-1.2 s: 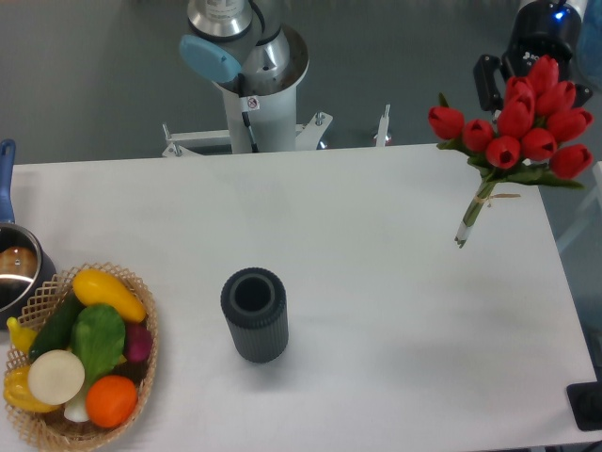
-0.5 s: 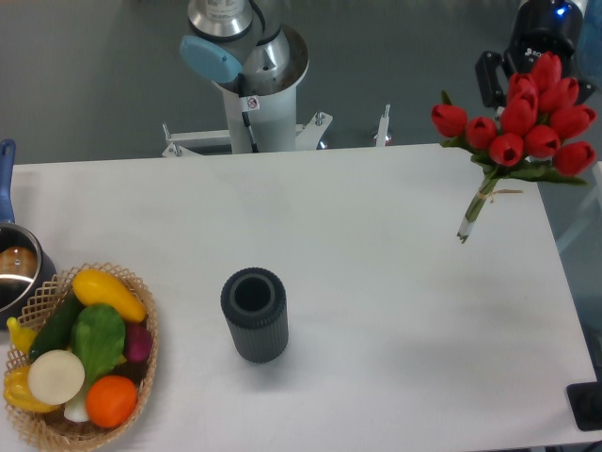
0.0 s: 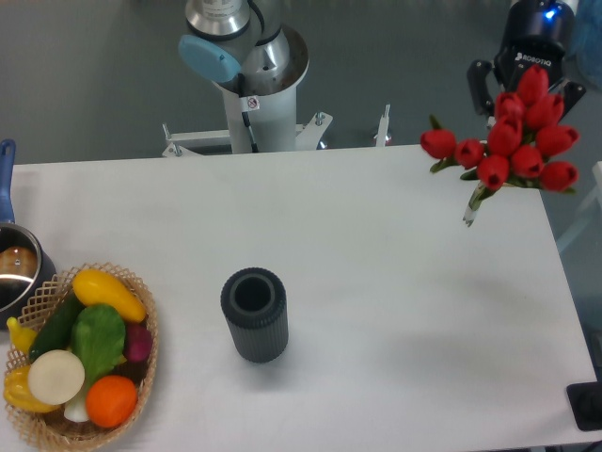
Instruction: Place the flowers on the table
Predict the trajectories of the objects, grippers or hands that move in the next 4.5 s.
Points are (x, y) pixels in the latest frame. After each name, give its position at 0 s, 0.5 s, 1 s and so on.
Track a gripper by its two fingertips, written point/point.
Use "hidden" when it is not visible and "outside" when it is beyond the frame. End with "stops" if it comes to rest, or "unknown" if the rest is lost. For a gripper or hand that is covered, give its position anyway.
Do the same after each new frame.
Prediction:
red tulip bouquet: (507, 146) (465, 200) (432, 243) (409, 273) (397, 295) (389, 307) stops
gripper: (521, 156)/(493, 149) (484, 194)/(458, 190) (457, 226)/(435, 220) (432, 261)/(412, 254) (419, 279)/(400, 271) (409, 301)/(391, 292) (403, 307)/(385, 297) (436, 304)/(386, 281) (483, 257)/(423, 244) (538, 202)/(472, 199)

